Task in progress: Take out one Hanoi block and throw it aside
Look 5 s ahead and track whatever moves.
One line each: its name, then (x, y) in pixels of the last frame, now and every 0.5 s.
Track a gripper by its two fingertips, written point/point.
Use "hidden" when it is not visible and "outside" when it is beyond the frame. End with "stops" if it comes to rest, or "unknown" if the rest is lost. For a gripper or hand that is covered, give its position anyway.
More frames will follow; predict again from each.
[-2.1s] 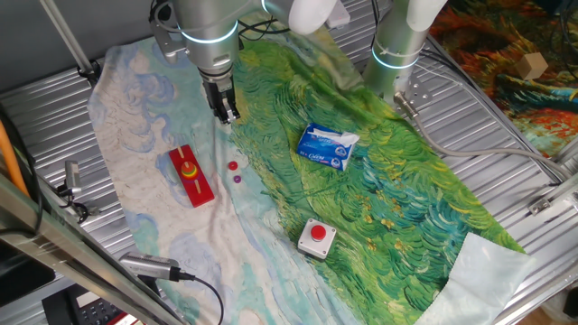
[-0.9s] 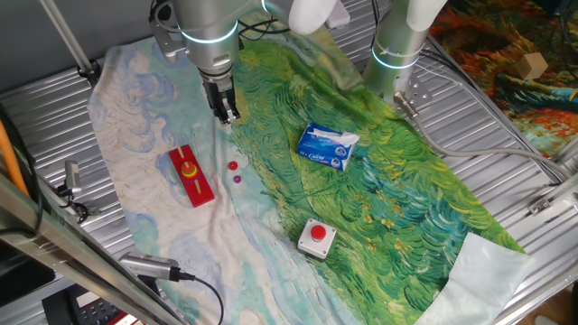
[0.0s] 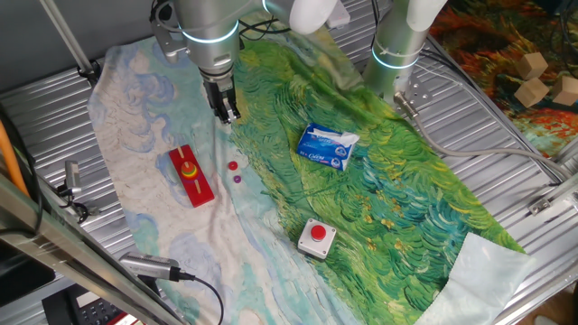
gripper: (225, 125)/(225, 125) (225, 125)/(225, 125) (225, 125)/(225, 125) (225, 125)/(225, 125) (225, 125)/(225, 125) (225, 125)/(225, 125) (225, 125)/(225, 125) (215, 126)/(215, 126) (191, 136)/(191, 136) (186, 150)/(186, 150) (188, 155)/(188, 155)

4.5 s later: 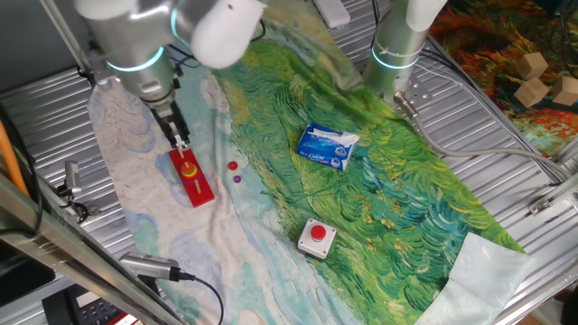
gripper: (185, 150)/(185, 150) (188, 155)/(188, 155) (187, 155)/(187, 155) (187, 159)/(185, 153) (188, 169)/(181, 152) (188, 169)/(184, 157) (190, 170)/(185, 158) (189, 172)/(185, 160) (187, 175)/(183, 163) stops

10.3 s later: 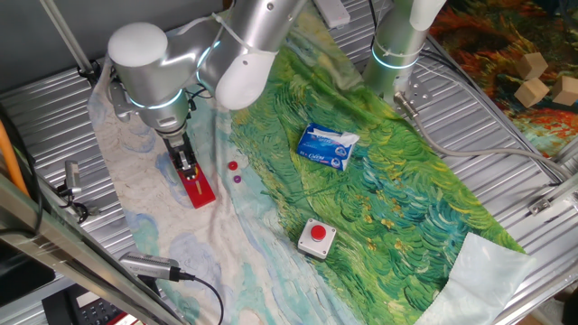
small orange Hanoi ring: (190, 171) (190, 171) (190, 171) (190, 170) (187, 164) (186, 158) (190, 154) (198, 152) (203, 150) stops
gripper: (191, 179)/(187, 167) (191, 178)/(187, 167) (191, 177)/(188, 168) (190, 175)/(188, 167) (189, 167)/(187, 159) (190, 163)/(187, 155) (193, 148)/(189, 141) (201, 144)/(197, 137) (203, 149)/(194, 131) (204, 154)/(189, 126) (205, 154)/(189, 127)

